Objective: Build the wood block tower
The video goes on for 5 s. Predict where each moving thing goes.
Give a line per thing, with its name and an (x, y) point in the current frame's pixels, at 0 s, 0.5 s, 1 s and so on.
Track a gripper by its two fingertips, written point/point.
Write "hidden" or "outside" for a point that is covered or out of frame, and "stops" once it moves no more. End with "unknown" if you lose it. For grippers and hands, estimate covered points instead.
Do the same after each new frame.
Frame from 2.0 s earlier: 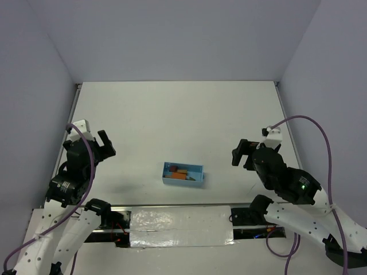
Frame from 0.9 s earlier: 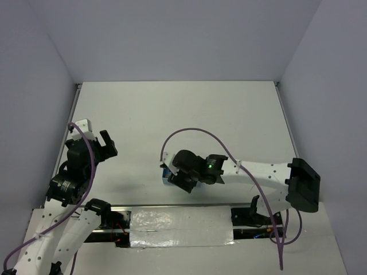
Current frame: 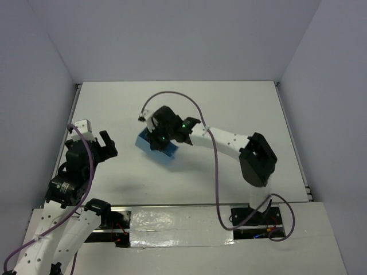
blue plastic box: (157, 146) (137, 132) (128, 125) (132, 124) (132, 121) (144, 115) (186, 98) (218, 99) (235, 102) (230, 102) (230, 102)
robot's right gripper: (152, 149)/(152, 149) (131, 127)/(131, 127) (129, 117)/(129, 117) (135, 116)/(135, 116) (136, 114)/(136, 114) (138, 106)/(138, 106) (183, 90)/(183, 90) (222, 98)/(222, 98) (230, 98)/(230, 98) (215, 97)/(230, 97) (173, 93)/(190, 91)

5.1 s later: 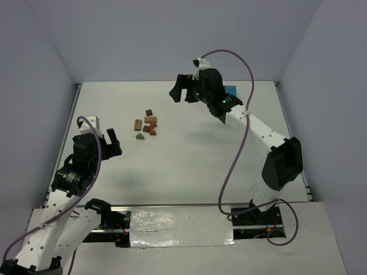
tan rectangular block: (150, 119) (150, 119) (150, 119) (150, 119) (150, 119) (154, 119) (167, 124) (182, 135) hidden hidden (184, 141)
robot's right gripper: (170, 94)/(187, 92) (135, 125)/(152, 123) (145, 113)/(160, 113) (145, 118)/(159, 118) (147, 120)/(159, 120) (150, 120)/(162, 120) (166, 121)/(175, 121) (187, 139)/(197, 138) (189, 159)/(203, 156) (174, 138)/(191, 139) (176, 138)/(193, 139)

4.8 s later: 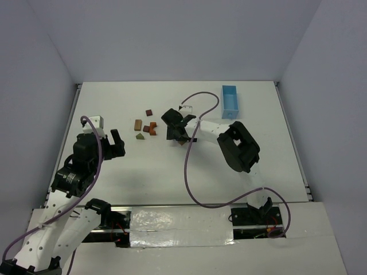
tan rectangular block: (184, 140) (185, 141) (179, 165) (178, 168) hidden hidden hidden hidden (181, 154) stops
robot's right gripper: (175, 138)/(192, 139) (182, 138)/(190, 138) (175, 160)/(180, 156) (170, 165)/(186, 157) (169, 166)/(186, 176) (173, 159)/(186, 170) (174, 163)/(184, 170) (179, 151)/(191, 151) (176, 153)/(188, 152) (174, 154)/(188, 154) (173, 152)/(192, 152)

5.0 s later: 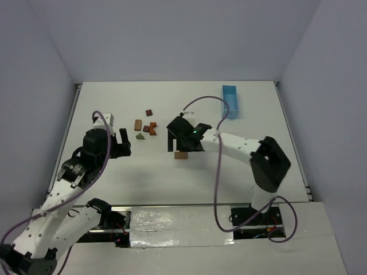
robot's left gripper: (109, 144)/(130, 143) (133, 117)/(151, 115) (143, 106)/(155, 105) (144, 112)/(151, 111) (144, 113)/(150, 112) (162, 124)/(170, 123) (175, 152)/(182, 152) (177, 151)/(184, 151) (174, 150)/(182, 150) stops
robot's right gripper: (173, 148)/(192, 148) (185, 151)/(203, 151) (184, 161)/(201, 160) (183, 164)/(200, 162) (181, 164)/(198, 162) (198, 154)/(216, 154) (209, 159)/(227, 161) (210, 160)/(228, 162) stops

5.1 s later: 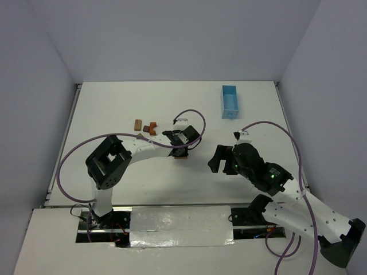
robot's left gripper: (174, 151)/(181, 151) (172, 151)/(183, 152) (160, 141)/(177, 139) (135, 121)/(147, 120) (140, 120)/(149, 121) (142, 123)/(151, 123) (139, 121)/(148, 121) (140, 124)/(149, 124) (141, 126)/(150, 126) (144, 128)/(150, 128) (144, 123)/(151, 123)

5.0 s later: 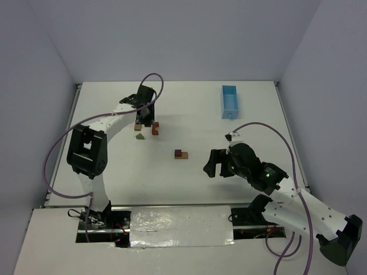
dark red cube: (147, 124) hidden hidden hidden hidden hidden hidden hidden (194, 150) (194, 150) hidden
robot's left gripper: (144, 123)/(151, 123) (173, 135)/(180, 135) (183, 147)/(190, 148) (183, 149)/(191, 149) (183, 149)/(191, 149) (182, 150)/(190, 150) (182, 151)/(190, 151) (182, 151)/(191, 151) (181, 143)/(197, 144) (121, 132)/(143, 127) (110, 151)/(132, 151)
robot's right gripper: (205, 168)/(222, 166) (212, 163)/(230, 164) (214, 163)/(232, 164) (213, 164)/(231, 165) (213, 164)/(231, 165) (212, 165)/(230, 165) (212, 165)/(230, 165) (212, 165)/(230, 166) (210, 165)/(227, 165) (195, 160)/(211, 158) (187, 154)/(201, 144)

